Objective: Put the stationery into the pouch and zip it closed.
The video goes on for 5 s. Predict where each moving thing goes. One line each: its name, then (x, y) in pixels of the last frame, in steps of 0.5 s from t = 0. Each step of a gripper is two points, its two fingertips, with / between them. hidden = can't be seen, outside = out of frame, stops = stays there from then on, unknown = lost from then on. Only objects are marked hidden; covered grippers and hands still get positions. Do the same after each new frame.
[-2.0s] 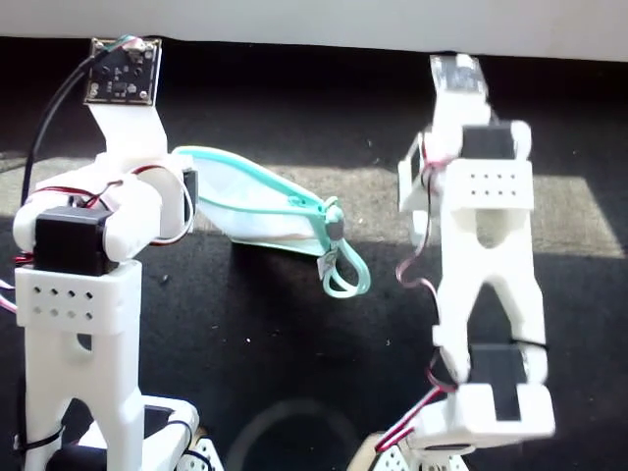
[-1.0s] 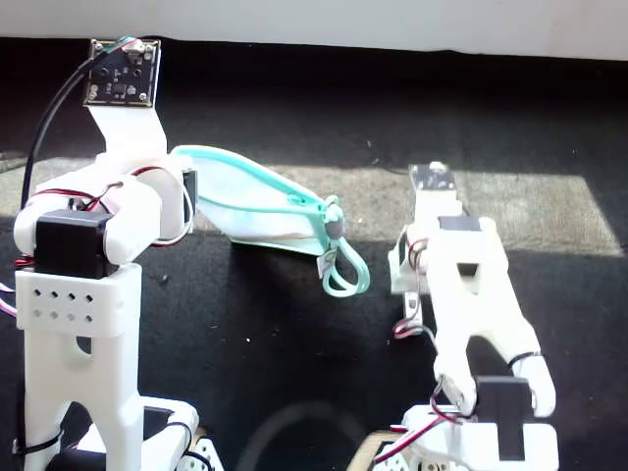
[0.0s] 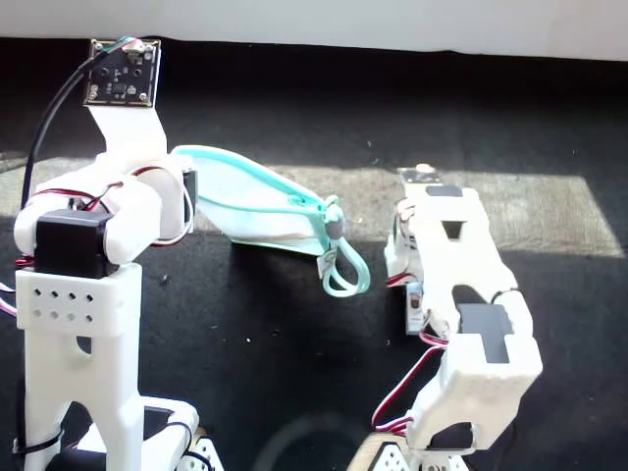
white eraser with blue sleeve: (415, 308) (399, 232) (330, 138) (246, 146) (231, 152) hidden hidden hidden hidden hidden hidden
right gripper: (404, 286)/(426, 286) (383, 214)/(410, 211) (306, 127)/(339, 114) (224, 140)/(254, 121) (215, 158)/(245, 138) (245, 162)/(286, 137) (286, 169)/(335, 139) (300, 214)/(341, 187) (311, 252)/(344, 228) (312, 251)/(340, 232) (316, 235)/(339, 217)

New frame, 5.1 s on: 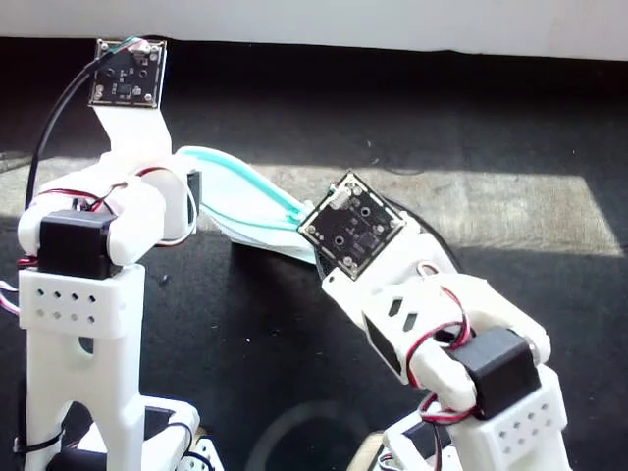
mint-trimmed translucent zipper pouch: (254, 209) (250, 200) (249, 197) (249, 199) (253, 196) (258, 188) (264, 180) (265, 188) (266, 199) (259, 194) (266, 191)
white eraser with blue sleeve: hidden hidden hidden hidden hidden hidden hidden hidden (250, 194) (245, 181) (249, 180)
wooden pencil: hidden hidden hidden hidden hidden hidden (265, 226) (264, 235) (262, 246) (255, 238) (259, 236)
left gripper: (172, 184)/(180, 185) (164, 177)/(172, 179) (162, 175)/(170, 177) (163, 175)/(171, 177) (165, 172)/(185, 176) (173, 174)/(200, 178) (181, 176)/(215, 181) (178, 180)/(215, 185) (172, 184)/(211, 189) (228, 230)/(258, 235) (268, 244)/(295, 253)
right gripper: (317, 229)/(335, 214) (295, 188)/(309, 179) (290, 176)/(304, 168) (290, 199)/(307, 189) (293, 204)/(310, 192) (293, 177)/(310, 166) (292, 150)/(310, 140) (290, 156)/(306, 146) (286, 170)/(301, 161) (274, 156)/(289, 146) (287, 148)/(303, 138)

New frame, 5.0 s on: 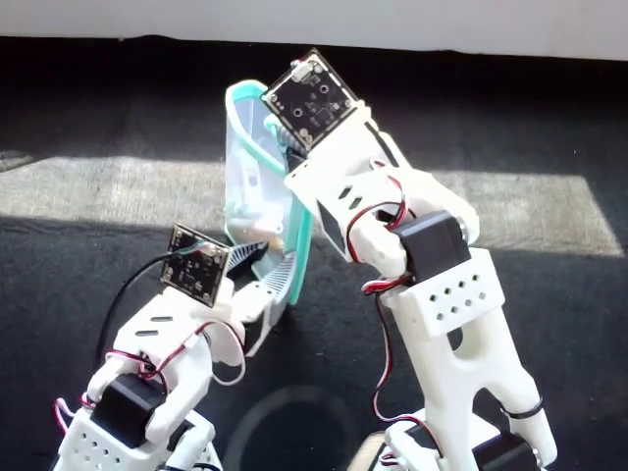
mint-trimmed translucent zipper pouch: (266, 191) (266, 191) (258, 186) (246, 180) (240, 175) (236, 173) (232, 180) (224, 193) (219, 207) (208, 205) (216, 237)
left gripper: (268, 244)/(295, 253) (272, 237)/(298, 245) (253, 226)/(280, 233) (215, 213)/(244, 219) (211, 218)/(251, 226) (226, 215)/(274, 227) (227, 202)/(268, 214) (217, 201)/(242, 208) (210, 202)/(221, 205) (189, 193)/(201, 196) (206, 205)/(218, 208)
right gripper: (287, 148)/(303, 138) (287, 148)/(303, 138) (284, 152)/(299, 142) (272, 159)/(287, 149) (257, 150)/(272, 140) (249, 145)/(265, 134) (248, 152)/(264, 141) (246, 155)/(263, 144) (259, 160)/(275, 150) (303, 160)/(316, 148) (313, 159)/(325, 147)

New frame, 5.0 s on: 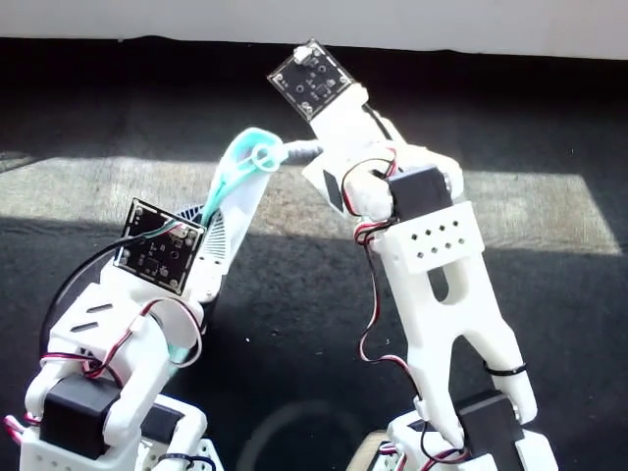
mint-trimmed translucent zipper pouch: (216, 237) (221, 244) (220, 228) (223, 223) (224, 224) (224, 225) (219, 227) (219, 226) (220, 226) (224, 226) (226, 226)
left gripper: (206, 205)/(218, 208) (213, 207)/(225, 210) (213, 188)/(225, 191) (215, 189)/(227, 192) (214, 196)/(227, 199) (211, 197)/(224, 200) (206, 196)/(219, 199) (208, 197)/(221, 200) (209, 197)/(222, 200) (214, 198)/(226, 201) (218, 195)/(231, 198)
right gripper: (313, 159)/(325, 147) (314, 174)/(326, 162) (286, 192)/(302, 176) (278, 214)/(299, 193) (263, 216)/(288, 195) (234, 203)/(261, 185) (234, 188)/(257, 174) (236, 189)/(255, 176) (234, 194)/(249, 183) (267, 158)/(280, 148) (277, 151)/(290, 141)

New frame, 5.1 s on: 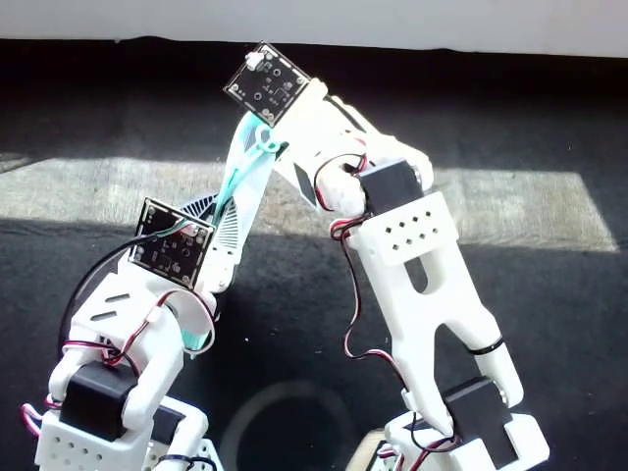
mint-trimmed translucent zipper pouch: (226, 226) (221, 229) (221, 236) (222, 236) (221, 233) (221, 229) (195, 181) (208, 177) (249, 211) (283, 239) (283, 247)
left gripper: (219, 194)/(232, 197) (213, 201)/(226, 204) (206, 224)/(219, 227) (203, 229)/(216, 232) (200, 223)/(214, 226) (197, 216)/(212, 219) (186, 152)/(200, 156) (204, 141)/(220, 146) (244, 174)/(263, 182) (266, 205)/(289, 216) (218, 232)/(242, 239)
right gripper: (278, 151)/(290, 141) (273, 151)/(286, 141) (300, 141)/(312, 132) (312, 131)/(324, 122) (313, 132)/(326, 122) (312, 137)/(327, 126) (350, 79)/(387, 70) (403, 49)/(452, 43) (460, 46)/(511, 45) (498, 61)/(549, 63) (463, 145)/(505, 145)

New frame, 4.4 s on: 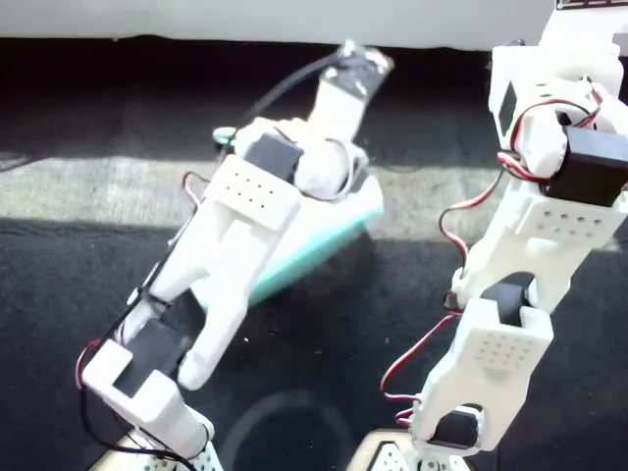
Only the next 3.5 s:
mint-trimmed translucent zipper pouch: (283, 237) (283, 245) (283, 253) (284, 260) stops
left gripper: (276, 200)/(298, 211) (228, 227)/(251, 234) (180, 253)/(204, 257) (132, 280)/(157, 281) (149, 313)/(166, 313) (159, 334)/(171, 334) stops
right gripper: (505, 44)/(557, 47) (470, 129)/(514, 129) (434, 213)/(470, 210) (398, 297)/(426, 291) (395, 304)/(415, 301) (394, 320)/(408, 319) (399, 333)/(410, 333) (402, 333)/(413, 334)

